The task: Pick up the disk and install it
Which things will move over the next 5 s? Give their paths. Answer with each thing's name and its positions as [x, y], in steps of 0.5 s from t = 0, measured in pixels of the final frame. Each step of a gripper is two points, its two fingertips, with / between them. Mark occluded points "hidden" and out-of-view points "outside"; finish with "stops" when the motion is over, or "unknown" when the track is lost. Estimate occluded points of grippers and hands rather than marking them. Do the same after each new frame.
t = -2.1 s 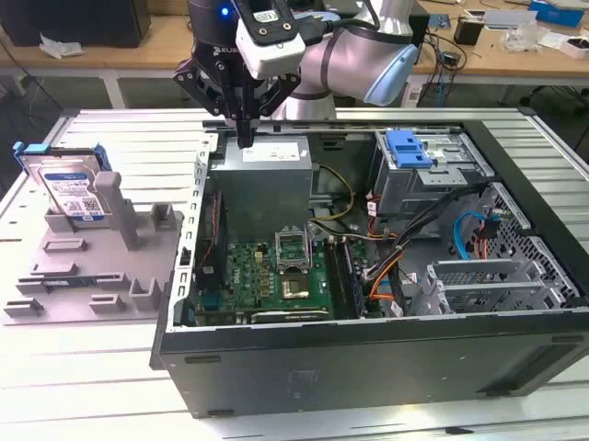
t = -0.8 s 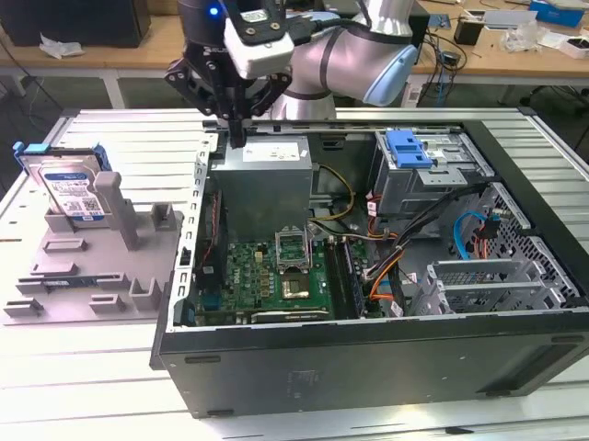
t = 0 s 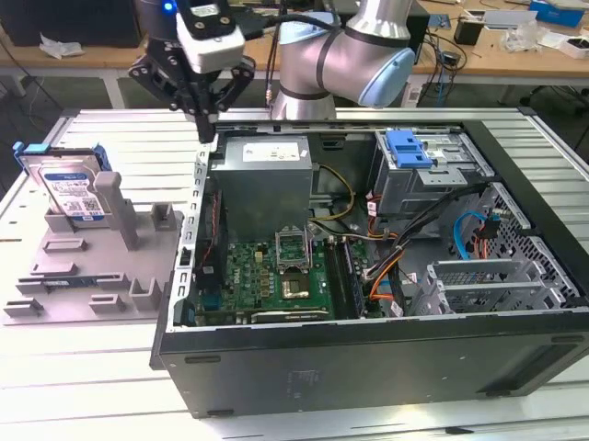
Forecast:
gripper: [211, 137]/[210, 137] [194, 134]/[193, 134] [174, 131]/[174, 131] [156, 129]/[155, 129] [139, 126]/[139, 126] [121, 124]/[120, 124] [105, 122]/[104, 122] [88, 120]/[88, 120] [64, 117]/[63, 117] [50, 114]/[50, 114] [38, 110]/[37, 110]

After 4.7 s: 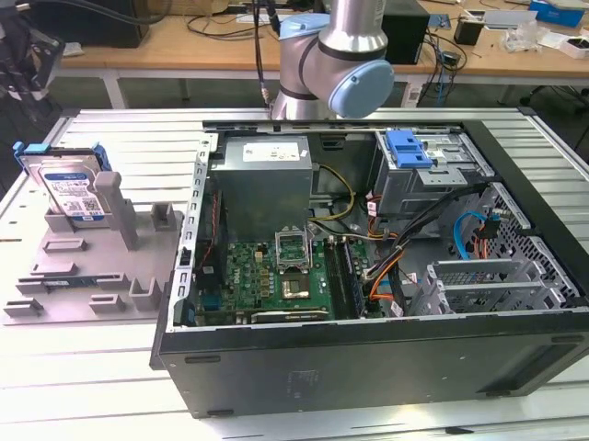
gripper: [46, 113]/[45, 113] [36, 110]/[36, 110] [36, 110]/[36, 110] [36, 110]/[36, 110] [36, 110]/[36, 110] [35, 110]/[34, 110] [32, 110]/[31, 110] [31, 112]/[31, 112] [30, 113]/[29, 113] [37, 112]/[19, 115] [38, 112]/[15, 117]

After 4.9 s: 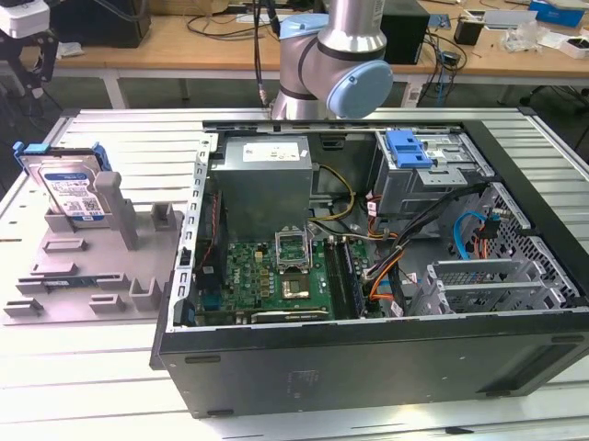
gripper: [39, 112]/[15, 117] [38, 112]/[13, 118] [41, 110]/[7, 120] [40, 110]/[7, 122] [39, 111]/[8, 123] [38, 112]/[10, 125] [37, 112]/[12, 127] [35, 113]/[15, 128] [35, 113]/[16, 129] stops

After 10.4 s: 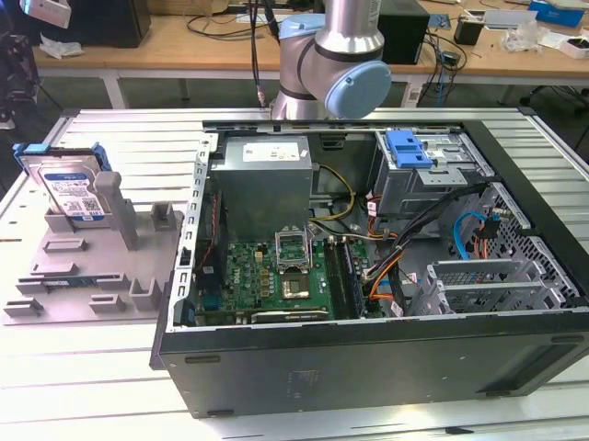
gripper: [36, 122]/[23, 139] [37, 124]/[24, 141] [39, 126]/[25, 143] [40, 129]/[27, 146] [42, 131]/[29, 148] [43, 133]/[31, 150] [43, 134]/[31, 151] [44, 136]/[31, 152] [45, 138]/[33, 154] [47, 139]/[35, 156] [48, 142]/[36, 159]

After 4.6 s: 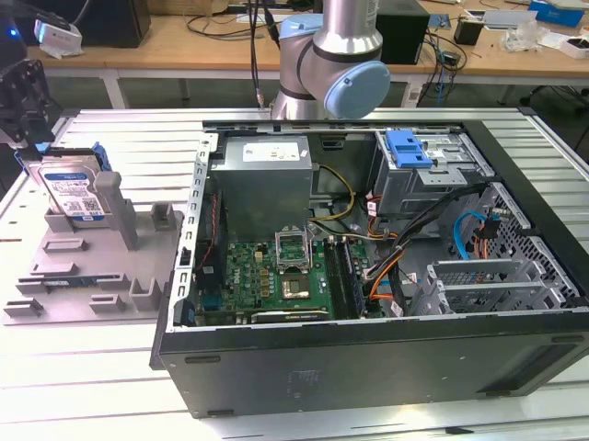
gripper: [47, 140]/[35, 157] [48, 142]/[36, 159] [49, 144]/[37, 160] [49, 145]/[37, 162] [50, 146]/[38, 163] [50, 148]/[39, 165] [52, 150]/[40, 167] [52, 152]/[41, 169] stops

